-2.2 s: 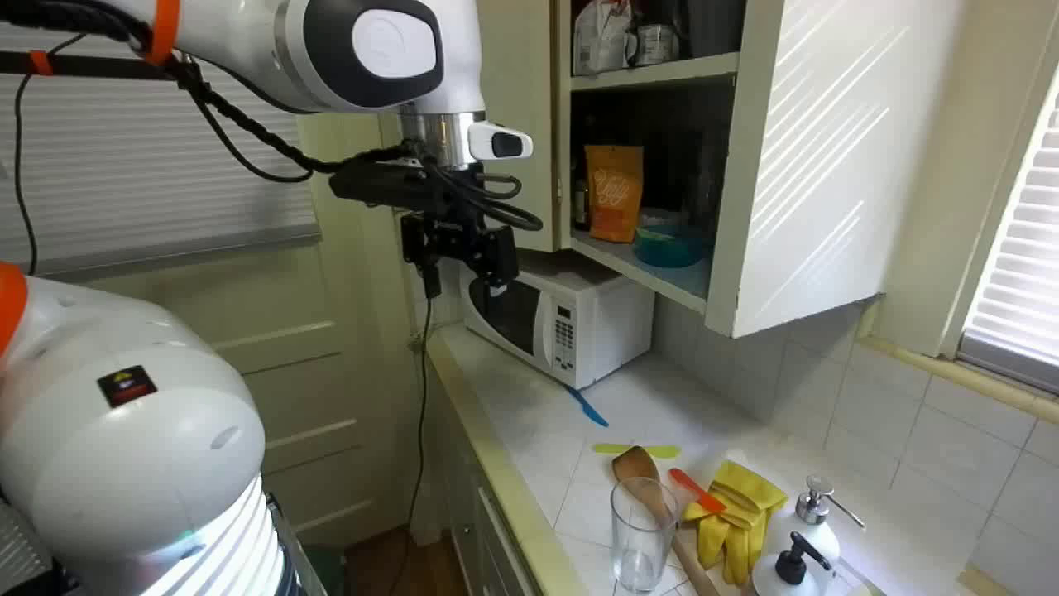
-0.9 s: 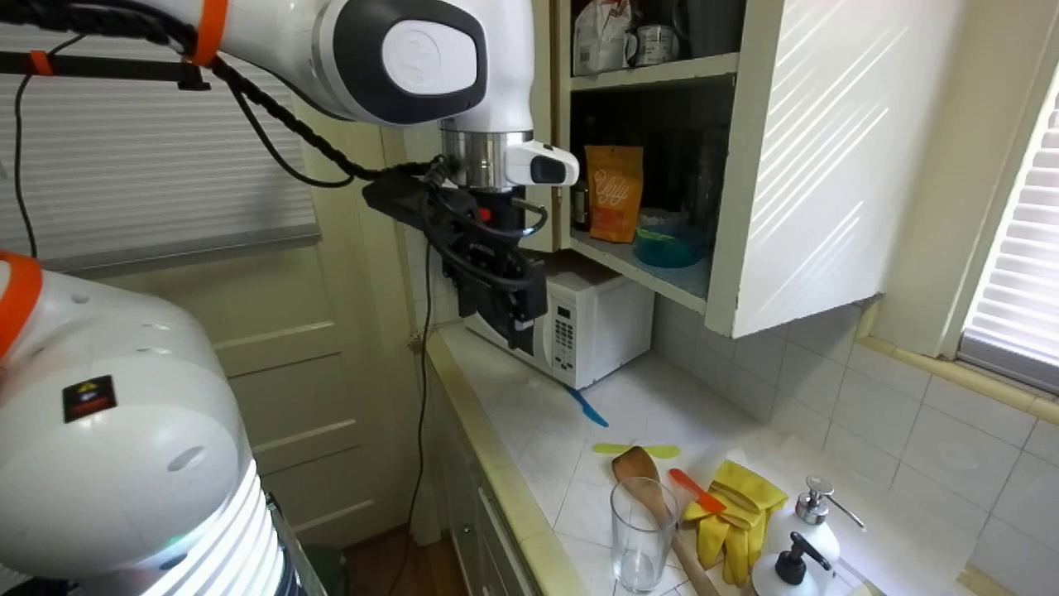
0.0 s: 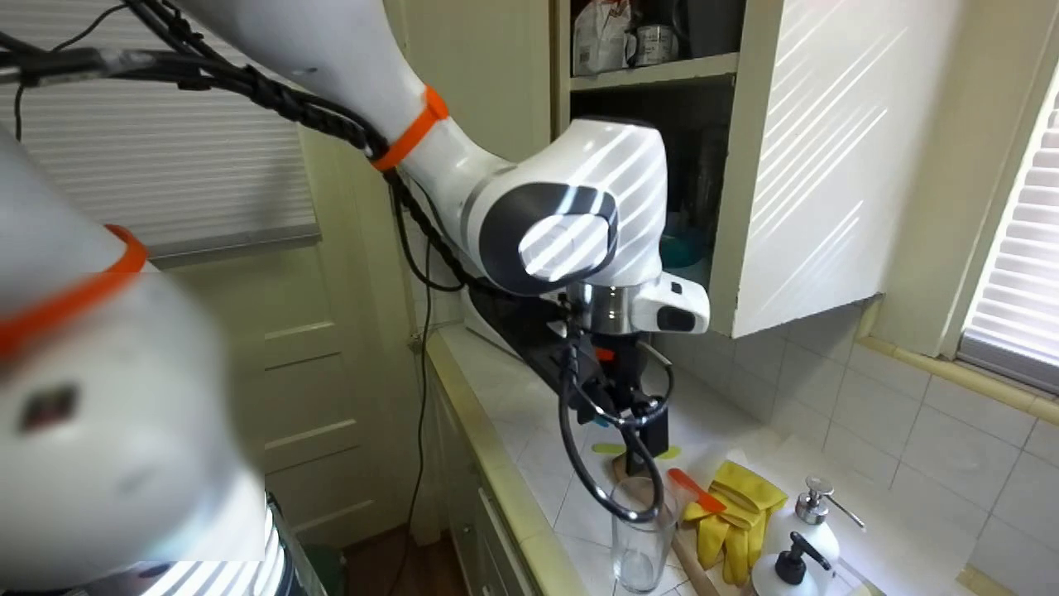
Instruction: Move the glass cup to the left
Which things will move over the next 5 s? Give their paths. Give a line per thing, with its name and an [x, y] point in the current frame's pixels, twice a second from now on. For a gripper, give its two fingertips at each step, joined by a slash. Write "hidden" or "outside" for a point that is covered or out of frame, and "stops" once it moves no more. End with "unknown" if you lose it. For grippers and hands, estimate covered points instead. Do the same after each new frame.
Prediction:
clear glass cup: [642, 535] [642, 535] [642, 535] [642, 535] [642, 535] [642, 535] [642, 535] [642, 535] [642, 531] [622, 493] [599, 431]
gripper: [634, 469]/[587, 424] [643, 520]/[597, 469] [663, 547]/[617, 488] [681, 585]/[643, 514] [673, 573]/[640, 505] [669, 566]/[647, 521] [666, 567]/[652, 539] [663, 551]/[660, 546] [660, 545]/[658, 540] [646, 500]/[643, 497] [617, 434]/[614, 432]

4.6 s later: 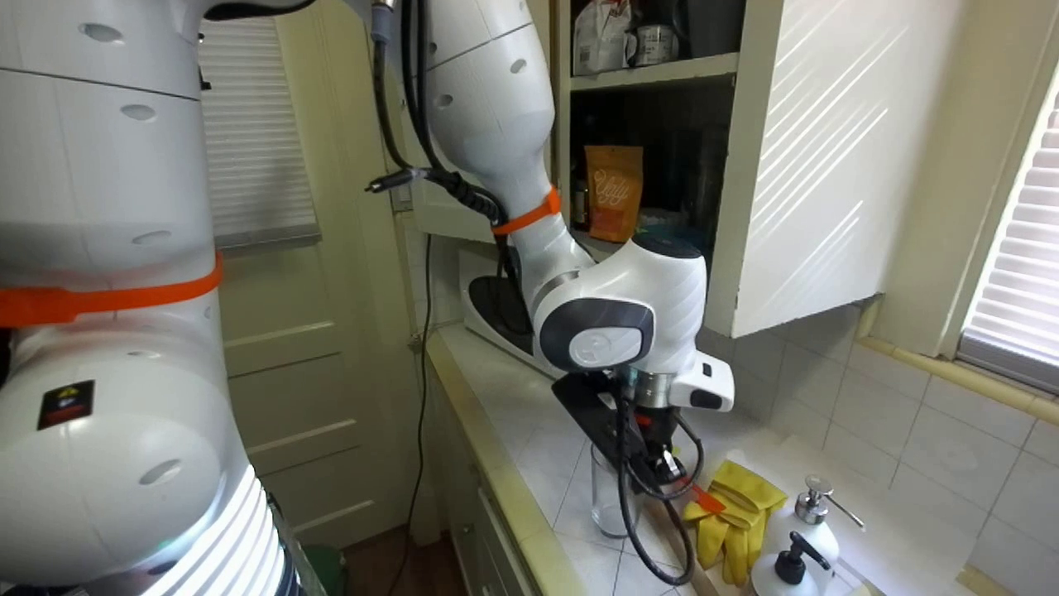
clear glass cup: [617, 483] [594, 418] [585, 404] [578, 393] [572, 386] [566, 388] [560, 397] [558, 402] [564, 402] [570, 395] [572, 398]
gripper: [639, 490]/[636, 487] [613, 422]/[611, 420] [596, 388]/[593, 386] [594, 390]/[591, 387] [593, 391]/[591, 389] [586, 376]/[584, 374] [574, 385]/[572, 384] [579, 398]/[577, 396] [582, 391]/[580, 390] stops

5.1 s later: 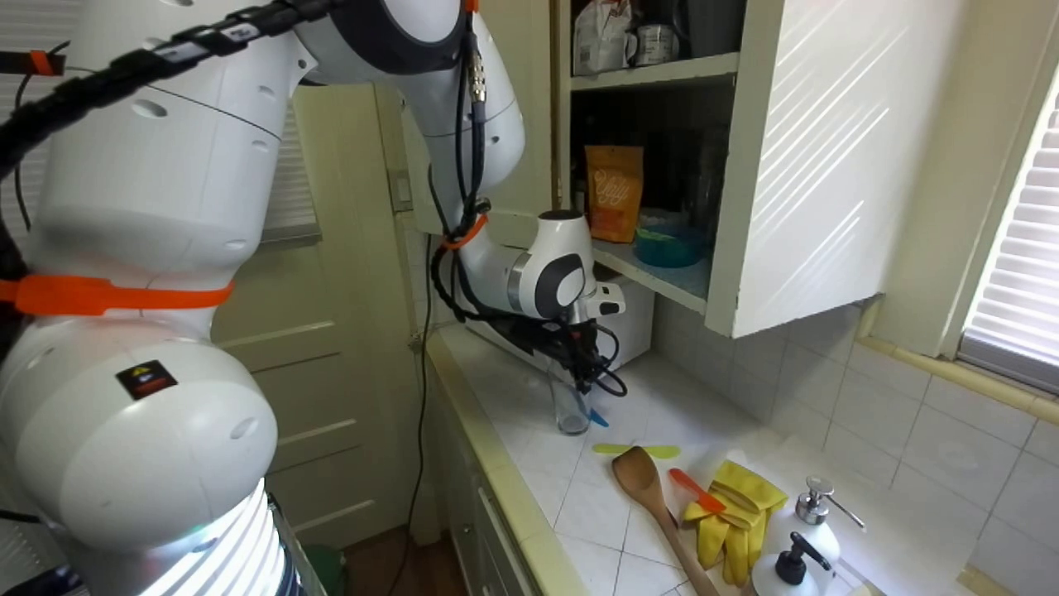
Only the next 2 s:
gripper: [586, 391]/[581, 389] [596, 392]/[573, 378] [604, 367]/[572, 347] [604, 345]/[571, 326] [556, 303]/[523, 285]

